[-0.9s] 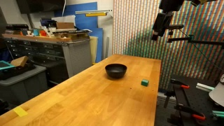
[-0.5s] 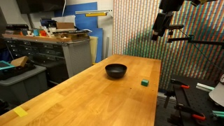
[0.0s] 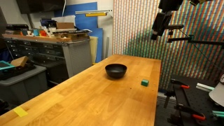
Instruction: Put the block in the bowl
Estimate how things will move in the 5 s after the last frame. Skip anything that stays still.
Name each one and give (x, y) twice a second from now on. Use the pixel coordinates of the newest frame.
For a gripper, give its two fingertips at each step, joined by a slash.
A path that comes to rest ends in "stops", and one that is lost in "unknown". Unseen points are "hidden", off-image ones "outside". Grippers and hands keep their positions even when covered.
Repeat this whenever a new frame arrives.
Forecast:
green block: (145, 83) (145, 83) (145, 83) (145, 83) (145, 83) (145, 83) (145, 83) (145, 83) (143, 80) (140, 73) (133, 64)
gripper: (159, 36)/(153, 39) (152, 37)/(149, 39) (147, 47)/(145, 49) (145, 57)/(142, 60) (144, 64)/(140, 70) (147, 72)/(142, 78) (148, 78)/(142, 85) (147, 82)/(144, 86) (145, 82)/(142, 85) (142, 73)/(139, 76) (134, 61)/(132, 64)

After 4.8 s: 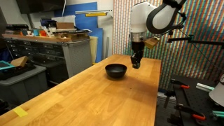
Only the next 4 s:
green block: (137, 65) (129, 63) (121, 61) (117, 62) (116, 67) (116, 71) (116, 73) stops
gripper: (138, 66)/(135, 68) (128, 57)/(126, 59) (121, 59)/(119, 61) (117, 63)/(116, 65) (118, 67)/(117, 68) (119, 71)/(118, 72) (118, 66)/(116, 70) (115, 54)/(112, 56) (115, 47)/(111, 49)

